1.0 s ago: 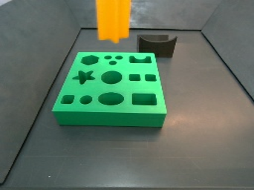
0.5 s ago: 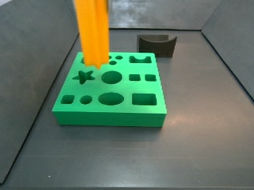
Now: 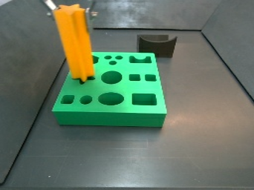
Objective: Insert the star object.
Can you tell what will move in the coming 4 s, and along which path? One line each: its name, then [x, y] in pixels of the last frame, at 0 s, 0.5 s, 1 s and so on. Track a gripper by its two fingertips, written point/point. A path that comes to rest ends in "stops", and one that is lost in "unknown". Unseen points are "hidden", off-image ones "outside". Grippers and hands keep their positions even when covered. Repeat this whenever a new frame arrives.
orange star peg: [77, 44] [74, 47] [76, 47] [78, 47] [76, 46] [73, 47] [73, 52] [76, 62] [78, 67]
gripper: [84, 30]/[66, 30] [82, 33]/[64, 33] [86, 34]/[70, 32] [85, 34]/[70, 32] [85, 33]/[68, 32] [79, 34]/[62, 33] [79, 36]/[62, 35] [84, 48]/[68, 46] [86, 56]/[71, 54]

